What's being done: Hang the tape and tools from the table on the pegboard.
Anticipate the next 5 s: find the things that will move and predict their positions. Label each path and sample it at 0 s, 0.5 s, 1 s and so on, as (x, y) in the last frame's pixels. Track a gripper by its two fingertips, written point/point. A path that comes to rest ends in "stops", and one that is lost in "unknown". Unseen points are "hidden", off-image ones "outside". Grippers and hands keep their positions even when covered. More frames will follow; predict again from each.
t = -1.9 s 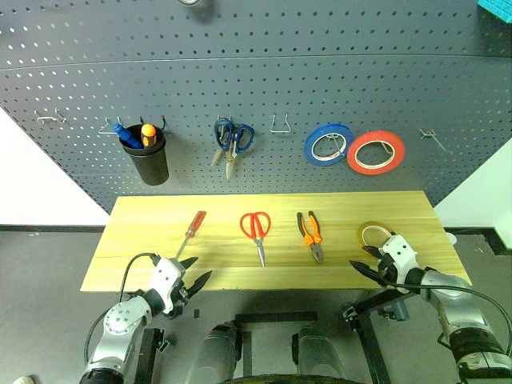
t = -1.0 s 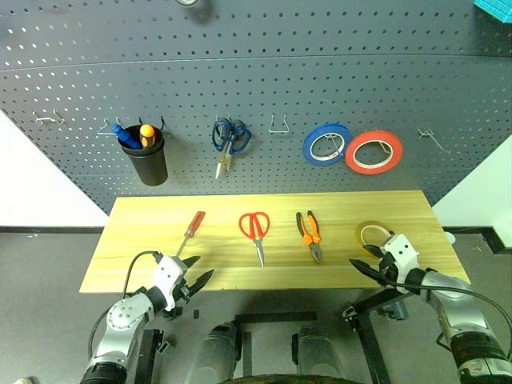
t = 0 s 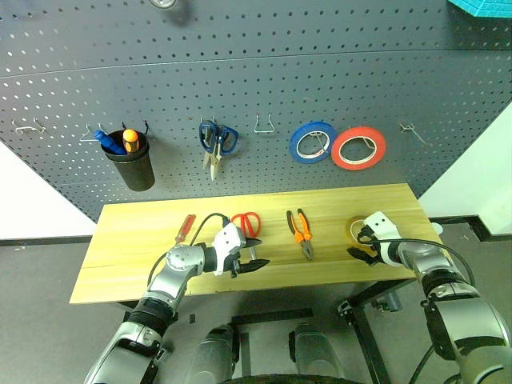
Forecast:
yellow tape roll: (364, 231) (365, 232) (365, 233) (396, 194) (408, 156) (398, 153) (392, 150) (391, 146) (394, 144) (391, 142) (391, 142)
orange and black pliers: (302, 234) (302, 234) (302, 234) (300, 234) (296, 233) (294, 233) (292, 234) (290, 233) (290, 232) (284, 223) (262, 184)
red-handled scissors: (248, 234) (248, 234) (248, 234) (246, 235) (243, 236) (242, 236) (239, 238) stops
red-handled screwdriver: (178, 241) (180, 240) (180, 240) (177, 243) (174, 247) (173, 248) (170, 250) (168, 249) stops
left gripper: (262, 242)/(270, 261) (254, 255)/(262, 275) (247, 253)/(257, 272) (261, 217)/(273, 236) (285, 206)/(297, 225) (293, 209)/(305, 228) (253, 209)/(266, 222) (216, 236)/(227, 251) (207, 248)/(218, 262) (204, 246)/(216, 259) (191, 220)/(207, 231)
right gripper: (346, 250)/(361, 233) (341, 254)/(354, 235) (348, 249)/(352, 242) (381, 213)/(385, 207) (395, 177)/(399, 171) (394, 173)/(402, 169) (340, 218)/(352, 196) (282, 239)/(297, 225) (279, 233)/(294, 224) (277, 227)/(288, 221) (261, 189)/(271, 180)

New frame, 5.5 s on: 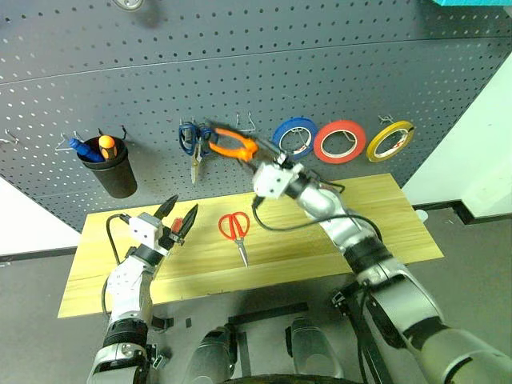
yellow tape roll: (390, 142) (393, 142) (411, 148) (425, 150) (439, 152) (442, 153) (440, 153) stops
orange and black pliers: (240, 146) (243, 93) (240, 70) (258, 71) (266, 70) (274, 72) (283, 96) stops
red-handled scissors: (237, 234) (237, 234) (246, 233) (249, 232) (254, 229) (256, 229) (257, 229) (257, 229) (254, 228) stops
red-handled screwdriver: (167, 246) (168, 245) (178, 240) (181, 236) (185, 231) stops
left gripper: (178, 194)/(198, 203) (180, 193)/(202, 202) (174, 201)/(197, 210) (170, 208)/(193, 218) (172, 215)/(196, 224) (174, 219)/(197, 228) (177, 216)/(200, 226) (171, 213)/(194, 218) (204, 224)/(227, 225) (236, 231)/(257, 232) (240, 229)/(260, 231)
right gripper: (246, 150)/(254, 139) (245, 110)/(257, 94) (237, 90)/(254, 78) (251, 90)/(269, 80) (258, 90)/(277, 80) (266, 92)/(286, 81) (262, 102)/(298, 85) (268, 123)/(307, 93) (283, 217)/(302, 183) (294, 248)/(307, 215) (304, 253)/(317, 224)

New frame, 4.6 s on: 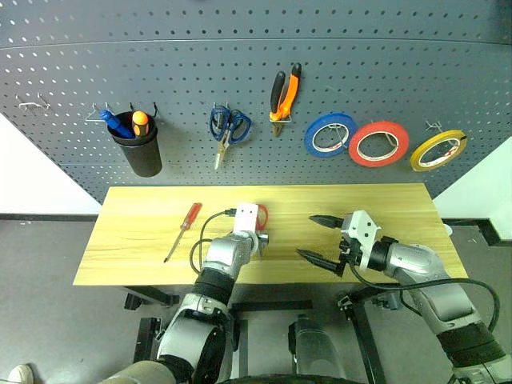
yellow tape roll: (438, 150) (438, 151) (433, 152) (429, 149) stops
red-handled scissors: (254, 227) (251, 225) (252, 226) (250, 226) (251, 226) (251, 226) (251, 226) (253, 226) (252, 219) (254, 213) (243, 198)
left gripper: (242, 232)/(262, 234) (240, 229)/(259, 230) (243, 231)/(256, 231) (247, 231)/(253, 232) (244, 230)/(256, 231) (244, 238)/(259, 238) (246, 239)/(262, 239) (253, 240)/(258, 240) (251, 234)/(257, 234) (250, 229)/(255, 230) (237, 216)/(242, 217)
right gripper: (296, 250)/(309, 218) (306, 254)/(319, 226) (304, 251)/(317, 223) (302, 245)/(316, 217) (304, 247)/(318, 219) (318, 259)/(330, 230) (319, 260)/(331, 230) (318, 258)/(330, 228) (317, 254)/(330, 225) (301, 248)/(312, 216) (297, 242)/(307, 210)

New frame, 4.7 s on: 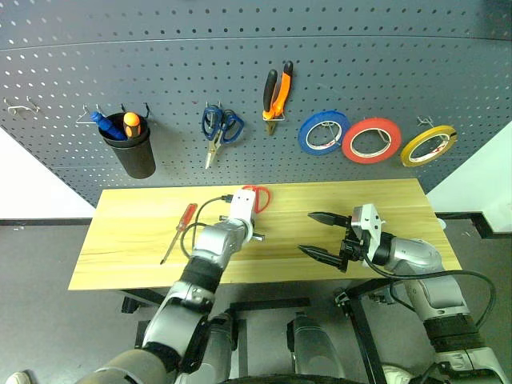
yellow tape roll: (428, 146) (427, 147) (427, 148) (425, 150) (423, 152) (420, 153) (418, 154) (414, 152) (412, 151) (414, 152) (417, 154)
orange and black pliers: (277, 98) (277, 99) (277, 101) (276, 104) (275, 107) (275, 110) (274, 111) (269, 111) (266, 111) (269, 111) (273, 112)
red-handled scissors: (254, 209) (237, 191) (219, 174) (202, 155) (200, 145) (211, 151) stops
red-handled screwdriver: (180, 230) (181, 231) (181, 233) (182, 235) (182, 236) (183, 238) (182, 238) (179, 240) (175, 240) (174, 228) (148, 152)
left gripper: (247, 225)/(252, 226) (230, 210)/(235, 212) (213, 196)/(219, 198) (198, 180)/(203, 183) (194, 171)/(200, 173) (192, 184)/(206, 186) (173, 220)/(193, 220) (172, 227)/(191, 231) (171, 232)/(182, 235) (171, 222)/(178, 225) (145, 150)/(152, 153)
right gripper: (297, 246)/(307, 214) (298, 239)/(307, 206) (299, 233)/(306, 198) (299, 236)/(305, 201) (298, 238)/(303, 204) (297, 239)/(303, 205) (293, 252)/(300, 217) (294, 264)/(301, 229) (298, 260)/(306, 225) (300, 237)/(308, 201) (301, 210)/(308, 172)

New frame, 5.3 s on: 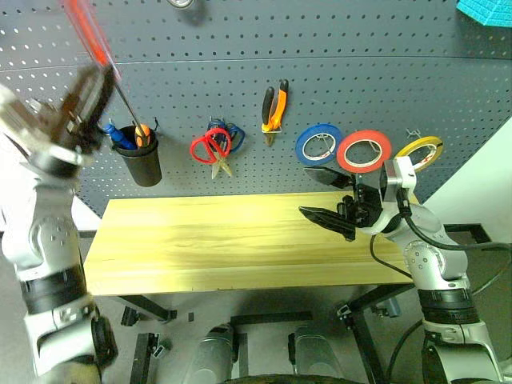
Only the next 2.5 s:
yellow tape roll: (418, 155) (414, 155) (404, 153) (399, 152) (404, 158) (411, 162)
orange and black pliers: (274, 113) (270, 114) (262, 115) (258, 115) (265, 122) (272, 123)
red-handled scissors: (213, 150) (212, 152) (204, 153) (201, 153) (208, 158) (214, 158)
red-handled screwdriver: (105, 62) (82, 42) (107, 94) (134, 144) (150, 150) (158, 147)
left gripper: (100, 63)/(111, 66) (76, 36)/(87, 37) (84, 65)/(102, 69) (63, 51)/(102, 58) (151, 214)/(174, 231) (178, 257)/(198, 270)
right gripper: (298, 207)/(303, 169) (293, 207)/(299, 169) (294, 210)/(301, 173) (296, 214)/(302, 176) (308, 246)/(318, 213) (338, 270)/(355, 248)

